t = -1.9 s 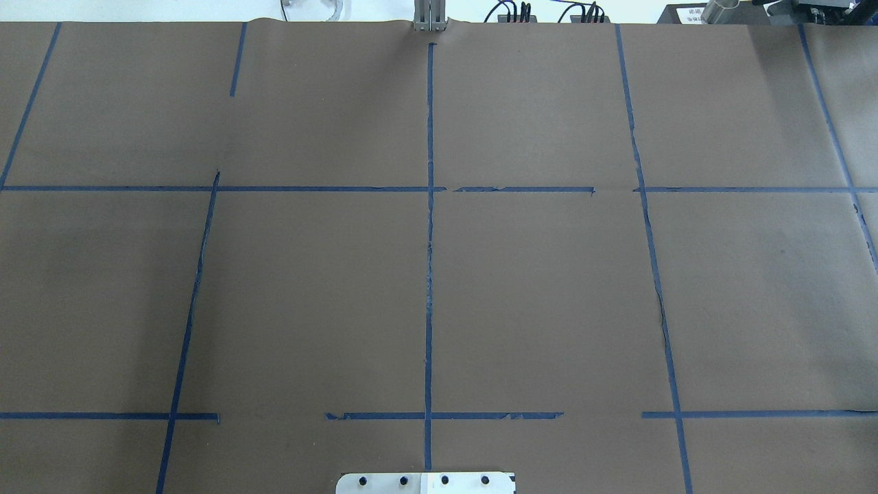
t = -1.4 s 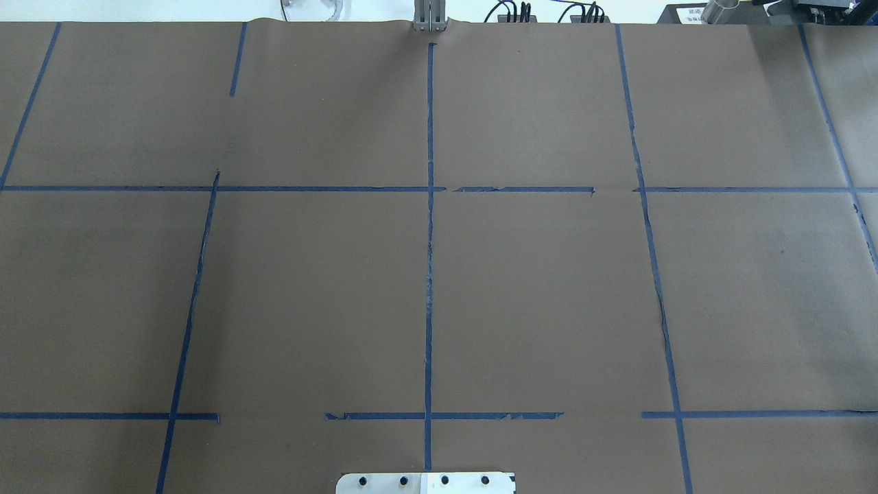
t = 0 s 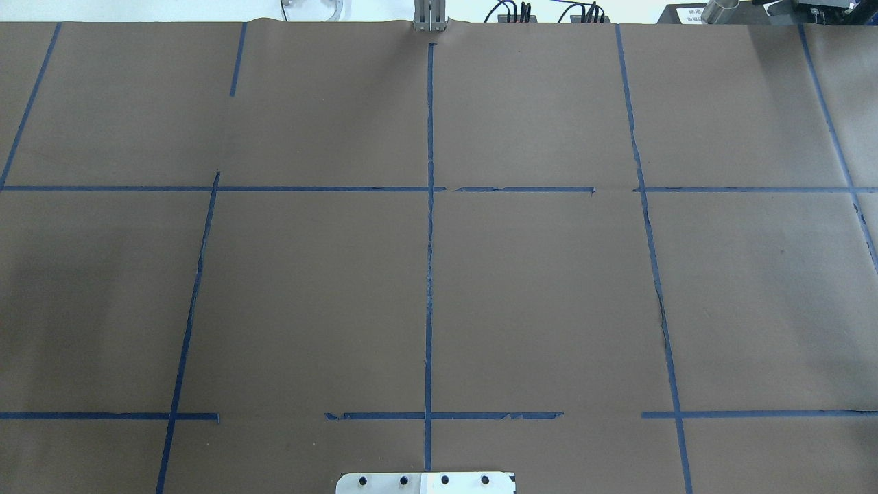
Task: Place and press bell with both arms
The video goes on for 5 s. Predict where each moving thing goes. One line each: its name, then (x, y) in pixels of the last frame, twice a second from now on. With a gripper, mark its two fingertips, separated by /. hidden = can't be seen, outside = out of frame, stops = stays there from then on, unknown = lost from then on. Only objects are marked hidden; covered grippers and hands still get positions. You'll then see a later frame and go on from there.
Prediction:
light blue bell: hidden hidden hidden hidden hidden (27, 317) (145, 284) (291, 243) (403, 199) (433, 184) (432, 184)
robot's left gripper: outside outside outside outside outside outside/(21, 339) (137, 283)/(170, 282) (288, 253)/(324, 248) (392, 205)/(426, 198) (426, 189)/(458, 180) (420, 189)/(451, 181)

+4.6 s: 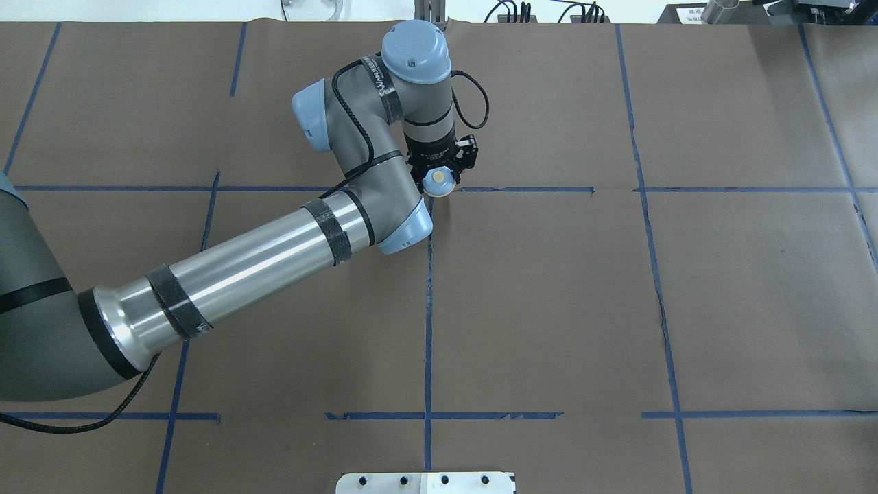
robot's left gripper: (426, 188)/(458, 180) (417, 191)/(449, 183) (405, 187)/(451, 174) (370, 158)/(421, 146) (215, 173)/(269, 177) outside/(49, 205) outside outside stops
robot's right gripper: outside outside outside outside outside (783, 196)/(831, 181) (638, 181)/(690, 170) (528, 175)/(578, 169) (449, 175)/(462, 174) (432, 172)/(432, 172) (428, 172)/(428, 172)

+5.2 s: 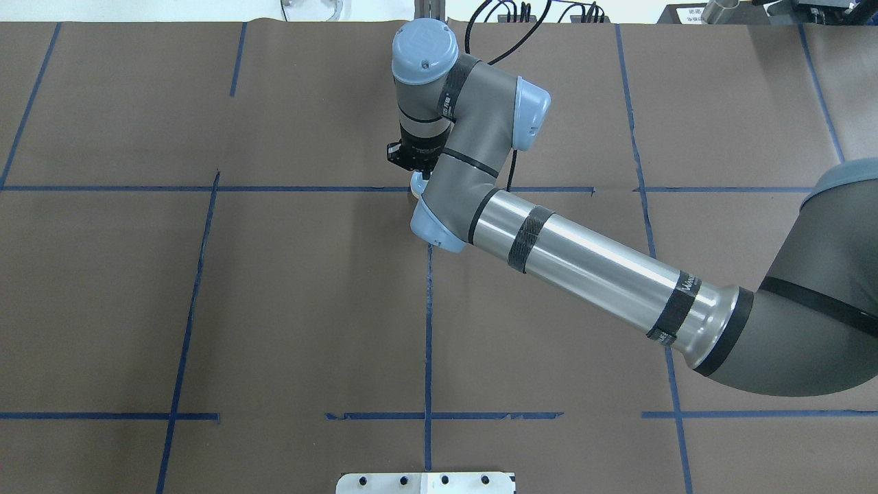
robot's right gripper: (428, 175)/(428, 175) (412, 162)/(412, 162) (416, 143)/(425, 143) (508, 124)/(551, 120) (679, 142)/(726, 127) (865, 199)/outside outside outside stops

